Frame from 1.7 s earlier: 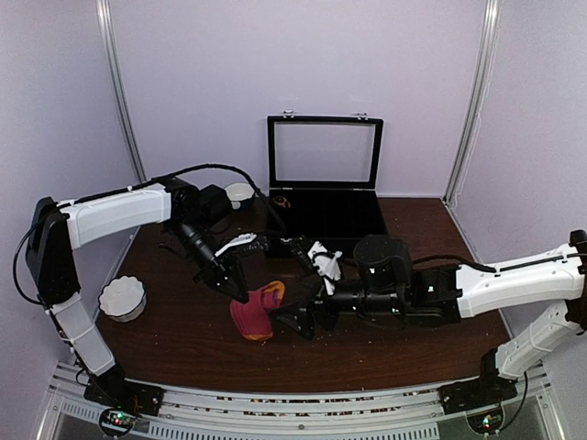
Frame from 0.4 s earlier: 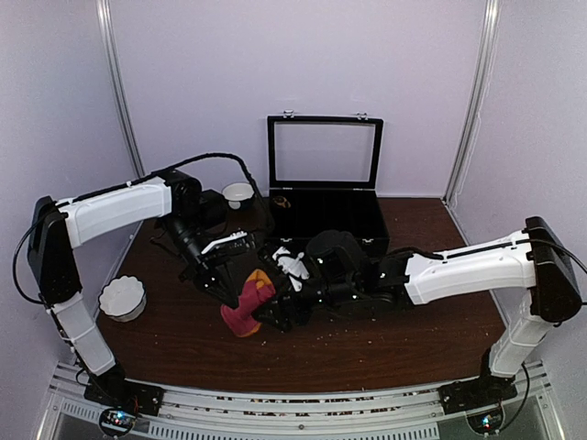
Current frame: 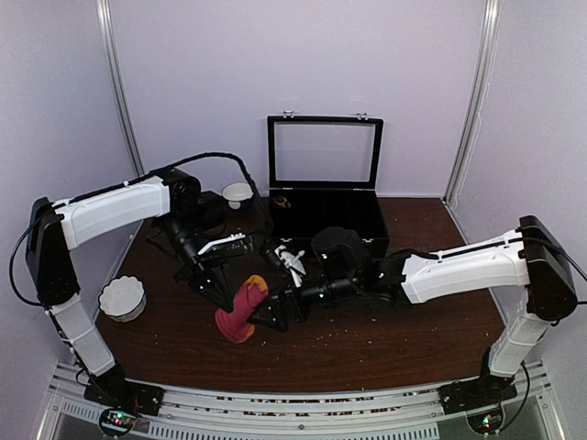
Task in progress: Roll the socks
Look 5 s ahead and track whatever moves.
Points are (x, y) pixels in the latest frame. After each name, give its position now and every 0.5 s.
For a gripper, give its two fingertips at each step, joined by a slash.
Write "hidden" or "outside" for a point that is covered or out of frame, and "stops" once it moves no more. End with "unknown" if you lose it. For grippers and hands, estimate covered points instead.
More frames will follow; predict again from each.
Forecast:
red and orange socks: (242, 311) (248, 313) (249, 311) (248, 311) (243, 309) (241, 289) (236, 275) (229, 270) (227, 268) (227, 272) (227, 265)
robot's left gripper: (234, 309)/(233, 310) (241, 303)/(240, 303) (240, 299)/(240, 300) (241, 297)/(240, 298) (232, 271)/(229, 278) (202, 224)/(202, 225) (217, 260)/(197, 310) (233, 248)/(226, 290) (238, 246)/(233, 277) (229, 261)/(229, 265) (235, 248)/(222, 299)
robot's right gripper: (246, 318)/(264, 299) (269, 318)/(280, 290) (243, 318)/(258, 303) (242, 298)/(247, 295) (240, 296)/(242, 295) (231, 282)/(234, 279) (234, 256)/(238, 254) (228, 252)/(232, 253) (230, 258)/(232, 261) (230, 259)/(232, 264) (230, 263)/(232, 266)

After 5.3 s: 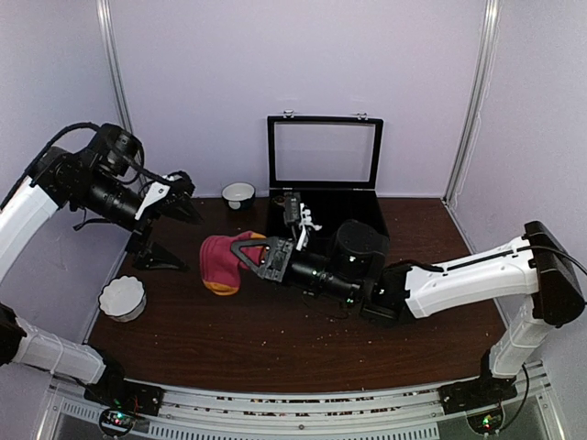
red and orange socks: (227, 260) (252, 295) (297, 333) (281, 346) (278, 346) (278, 346) (278, 346) (277, 346) (274, 348) stops
robot's left gripper: (204, 223)/(190, 269) (213, 241)/(199, 273) (205, 233)/(201, 264) (204, 239)/(200, 270) (207, 244)/(202, 275) (238, 291)/(226, 315) (263, 308)/(245, 335) (271, 330)/(265, 343) (270, 332)/(266, 345) (268, 334)/(263, 348) (264, 330)/(257, 354)
robot's right gripper: (233, 247)/(235, 248) (248, 280)/(251, 277) (285, 336)/(285, 332) (255, 363)/(262, 325) (266, 372)/(276, 333) (282, 383)/(296, 343) (300, 329)/(326, 319) (284, 333)/(307, 329) (284, 339)/(301, 337) (291, 339)/(294, 339) (291, 339)/(293, 339)

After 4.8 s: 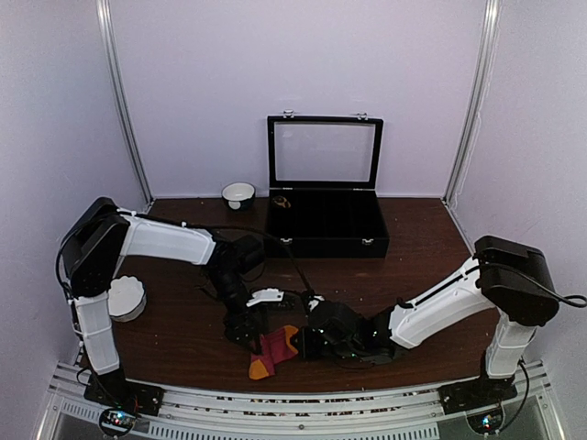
robot's left gripper: (266, 330)/(259, 353) (261, 329)/(256, 354) (211, 228)/(219, 266) (200, 238)/(208, 275) (256, 326)/(254, 345) (265, 337)/(264, 352) (264, 318)/(263, 343) (263, 334)/(263, 348) (264, 333)/(263, 351) (266, 324)/(265, 345) (263, 332)/(263, 351)

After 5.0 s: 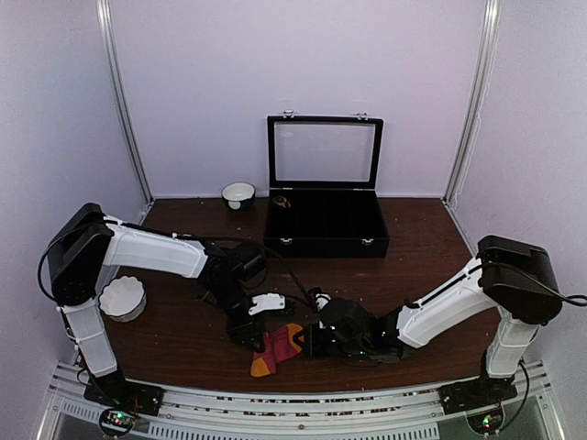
red and orange socks: (274, 349) (278, 344) (274, 327) (276, 311) (278, 307) (279, 308) (280, 308) (280, 309) (281, 307) stops
robot's left gripper: (263, 332)/(263, 351) (263, 336)/(263, 338) (258, 314)/(259, 316) (261, 301)/(261, 303) (257, 299)/(265, 315) (243, 300)/(251, 313) (235, 285)/(243, 298) (231, 285)/(237, 297) (233, 292)/(236, 303) stops
robot's right gripper: (295, 337)/(296, 337) (302, 339)/(302, 339) (300, 331)/(300, 331) (298, 323)/(312, 323) (269, 320)/(289, 309) (263, 329)/(281, 316) (256, 343)/(269, 321) (267, 336)/(277, 317) (265, 344)/(275, 316) (262, 333)/(271, 308) (272, 321)/(273, 321)

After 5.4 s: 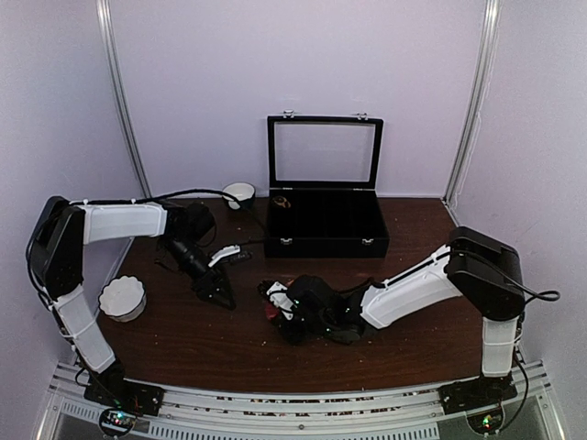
red and orange socks: (284, 307) (266, 328) (259, 336) (260, 334) (263, 331) (265, 328) (266, 327) (268, 327) (269, 328) (265, 335) (264, 343)
robot's left gripper: (233, 298)/(234, 308) (248, 295)/(251, 305) (255, 310)/(259, 320) (256, 321)/(256, 325) (257, 317)/(258, 323) (250, 312)/(244, 332) (259, 325)/(250, 347) (260, 323)/(252, 343) (264, 327)/(263, 329) (255, 347)/(255, 348) (255, 353)/(255, 354)
robot's right gripper: (272, 323)/(273, 322) (255, 349)/(256, 349) (250, 357)/(250, 356) (259, 341)/(259, 341) (262, 335)/(263, 336) (268, 333)/(268, 334) (269, 330)/(270, 331) (271, 330)/(272, 331) (281, 330)/(282, 333) (290, 325)/(310, 330) (334, 343)/(367, 336)

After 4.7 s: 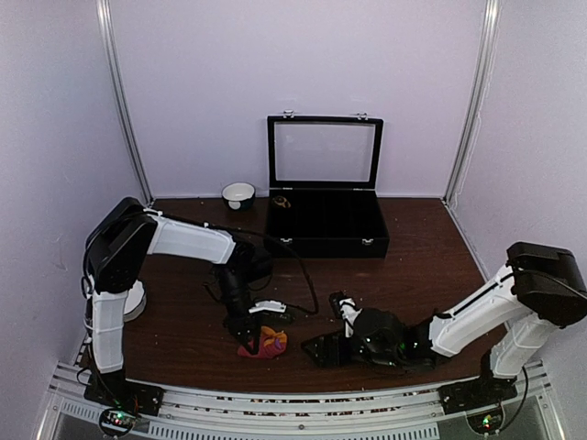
red and orange socks: (264, 343) (264, 344) (261, 347) (261, 348) (261, 348) (261, 347) (259, 352) (257, 358) (253, 361) (249, 361) (245, 359)
robot's left gripper: (254, 353)/(254, 354) (256, 354)/(255, 354) (253, 358)/(253, 359) (253, 359)/(252, 360) (253, 349)/(249, 356) (253, 357)/(253, 359) (251, 363)/(251, 363) (249, 369)/(248, 369) (248, 373)/(248, 373) (245, 367)/(241, 369) (234, 321)/(229, 339)
robot's right gripper: (302, 346)/(331, 336) (315, 369)/(345, 342) (262, 372)/(271, 340) (252, 370)/(252, 348) (252, 374)/(254, 356) (274, 363)/(278, 344) (270, 374)/(271, 356) (257, 378)/(257, 359) (258, 371)/(258, 356) (255, 365)/(255, 360) (252, 362)/(253, 359)

